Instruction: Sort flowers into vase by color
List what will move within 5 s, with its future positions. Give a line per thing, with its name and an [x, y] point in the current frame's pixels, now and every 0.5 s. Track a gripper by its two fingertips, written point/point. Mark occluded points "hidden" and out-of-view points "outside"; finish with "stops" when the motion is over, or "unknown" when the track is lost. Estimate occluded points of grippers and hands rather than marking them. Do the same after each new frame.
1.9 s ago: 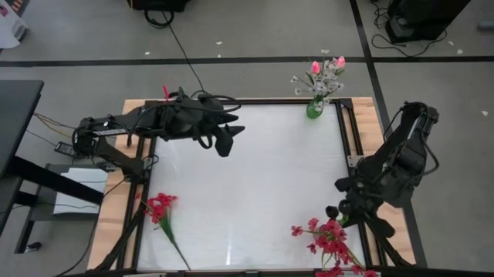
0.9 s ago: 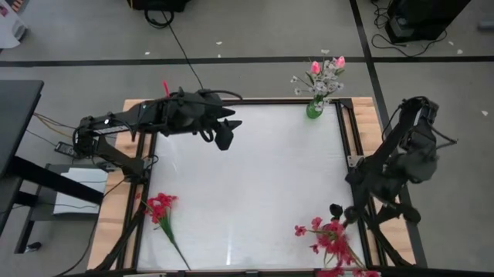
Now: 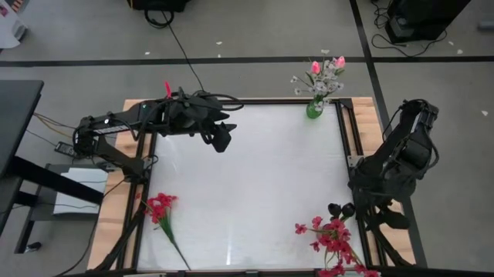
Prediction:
red flower bunch with green stem: [163, 219] [163, 219] [163, 219] [163, 219] [164, 219] [172, 216] [189, 210] [207, 204] [245, 168] [282, 132] [289, 126]
robot's left gripper: [228, 116]/[235, 125] [225, 118]/[234, 125] [205, 154]/[216, 157] [196, 184]/[207, 186] [180, 224]/[191, 226] [164, 233]/[174, 236] [171, 233]/[178, 235] [190, 231]/[190, 231] [233, 191]/[234, 192] [273, 150]/[273, 150] [286, 136]/[286, 137]
robot's right gripper: [368, 232]/[358, 221] [347, 200]/[344, 189] [337, 173]/[335, 165] [335, 167]/[332, 159] [333, 165]/[331, 158] [332, 163]/[329, 155] [333, 163]/[329, 156] [332, 168]/[328, 161] [332, 167]/[328, 160] [329, 156]/[327, 145] [311, 140]/[313, 128]

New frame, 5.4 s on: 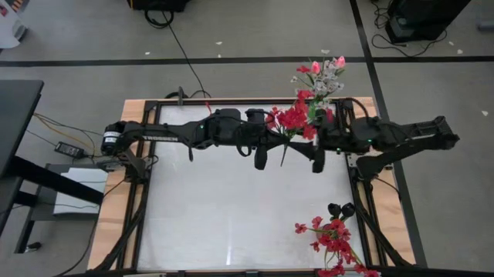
red flower bunch with green stem: [295, 122] [304, 118] [317, 115] [347, 117] [360, 129] [365, 149] [372, 162] [376, 173] [370, 185] [364, 196] [350, 202]
spreading red flower bunch: [333, 242] [333, 242] [333, 242] [333, 242] [333, 242] [333, 242] [333, 242] [333, 242] [333, 242] [335, 241] [316, 197]
black tulips: [340, 214] [340, 214] [340, 214] [340, 214] [340, 214] [340, 214] [340, 214] [340, 214] [339, 215] [337, 219] [333, 193]
pink glass vase: [326, 233] [326, 233] [326, 233] [326, 233] [326, 233] [326, 233] [326, 233] [326, 233] [326, 233] [326, 234] [323, 222]
robot's left gripper: [288, 139]/[288, 139] [287, 141]/[287, 143] [267, 121]/[269, 132] [233, 110]/[236, 120] [216, 114]/[220, 124] stops
robot's right gripper: [289, 143]/[290, 130] [285, 133]/[285, 132] [300, 124]/[301, 123] [327, 129]/[327, 129] [344, 145]/[343, 144] [347, 166]/[347, 165] [359, 186]/[358, 185] [359, 196]/[358, 195] [352, 206]/[351, 206] [347, 216]/[346, 215] [337, 217]/[336, 216]

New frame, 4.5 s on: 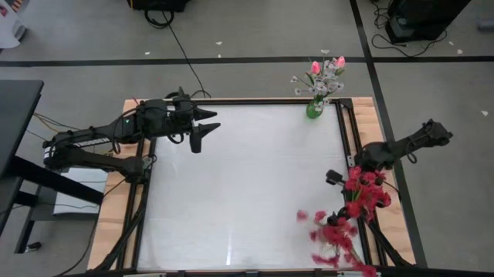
red flower bunch with green stem: [364, 196] [350, 202] [345, 205] stops
spreading red flower bunch: [335, 241] [316, 197] [311, 190] stops
black tulips: [337, 219] [333, 193] [330, 189] stops
pink glass vase: [326, 234] [323, 222] [318, 216] stops
robot's left gripper: [217, 114]/[220, 124] [217, 114]/[220, 124] [217, 114]/[220, 124] [217, 114]/[220, 124] [217, 114]/[220, 124] [217, 114]/[220, 124] [217, 114]/[220, 124] [218, 112]/[221, 121] [215, 112]/[217, 119] [202, 114]/[202, 114] [206, 131]/[207, 131]
robot's right gripper: [347, 216]/[346, 215] [337, 217]/[336, 216] [332, 215]/[326, 211] [344, 213]/[330, 203] [354, 202]/[340, 190] [362, 168]/[351, 151] [326, 141]/[324, 126] [314, 124]/[314, 123] [322, 123]/[322, 123] [321, 130]/[321, 130] [313, 151]/[313, 151]

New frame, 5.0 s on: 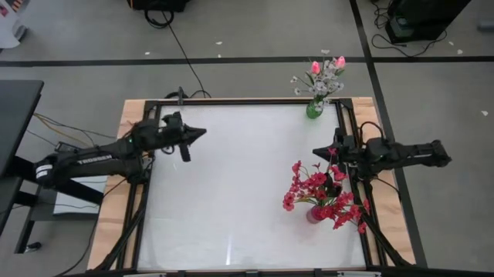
robot's left gripper: [206, 131]/[207, 131] [204, 137]/[204, 137] [203, 144]/[203, 144] [199, 142]/[199, 142] [191, 145]/[191, 145] [193, 153]/[193, 153] stops

